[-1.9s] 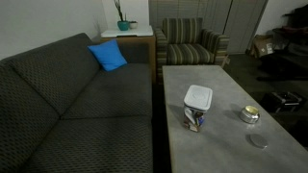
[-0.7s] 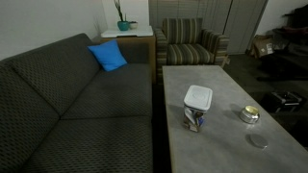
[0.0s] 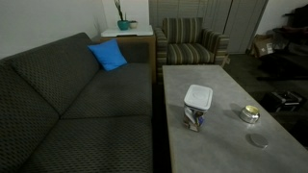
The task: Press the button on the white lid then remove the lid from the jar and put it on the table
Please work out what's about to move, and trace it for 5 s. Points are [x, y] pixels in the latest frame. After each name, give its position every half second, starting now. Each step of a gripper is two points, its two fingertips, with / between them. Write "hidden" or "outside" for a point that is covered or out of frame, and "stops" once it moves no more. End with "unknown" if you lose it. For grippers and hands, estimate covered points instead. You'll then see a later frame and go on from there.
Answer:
gripper: outside outside [293, 28]/[279, 34] [253, 53]/[237, 59] [244, 54]/[226, 59] [230, 70]/[213, 75] [219, 85]/[209, 88] [210, 91]/[209, 91] [203, 93]/[203, 93] [198, 92]/[198, 92] [198, 94]/[197, 94]

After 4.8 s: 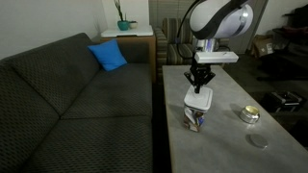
gripper: [197, 93]/[197, 93] [198, 94]/[198, 94] [198, 94]/[198, 94] [198, 95]/[198, 95] [199, 95]/[199, 95] [200, 93]/[199, 93] [199, 88]/[199, 88] [201, 87]/[201, 87] [204, 95]/[204, 95] [202, 96]/[202, 96] [197, 92]/[197, 92]

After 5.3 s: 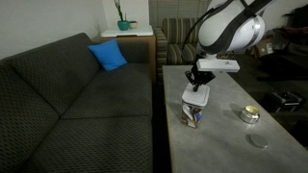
white square lid with button: [196, 95] [196, 95] [198, 96] [203, 98] stops
clear jar with snacks: [194, 108] [194, 108] [196, 109] [201, 110] stops
gripper: [195, 90]/[195, 90] [196, 92]/[196, 92] [200, 94]/[200, 94] [204, 95]/[204, 95] [204, 94]/[204, 94] [205, 90]/[203, 91] [211, 89]/[199, 92] [214, 89]/[198, 94] [216, 92]/[199, 96] [213, 92]/[198, 95] [213, 92]/[196, 96]

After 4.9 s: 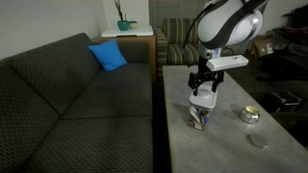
white square lid with button: [203, 97] [203, 97] [204, 97] [204, 96] [204, 96] [203, 93] [205, 88] [220, 92] [248, 103] [261, 122] [256, 135]
gripper: [213, 91]/[196, 95] [212, 92]/[195, 95] [209, 91]/[197, 93] [209, 91]/[199, 93] [209, 91]/[199, 92] [208, 89]/[199, 90] [208, 82]/[199, 83] [221, 84]/[211, 85] [251, 95]/[240, 97] [263, 113]/[253, 116] [255, 127]/[245, 130]

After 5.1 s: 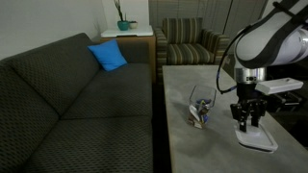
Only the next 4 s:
white square lid with button: [255, 136] [246, 136] [242, 136] [238, 136] [238, 138] [236, 136] [235, 135] [230, 138] [226, 141]
gripper: [254, 127]/[244, 130] [246, 129]/[237, 131] [239, 128]/[230, 131] [238, 129]/[228, 132] [238, 131]/[229, 134] [237, 129]/[227, 132] [236, 128]/[227, 131] [239, 124]/[224, 128] [236, 114]/[219, 118]

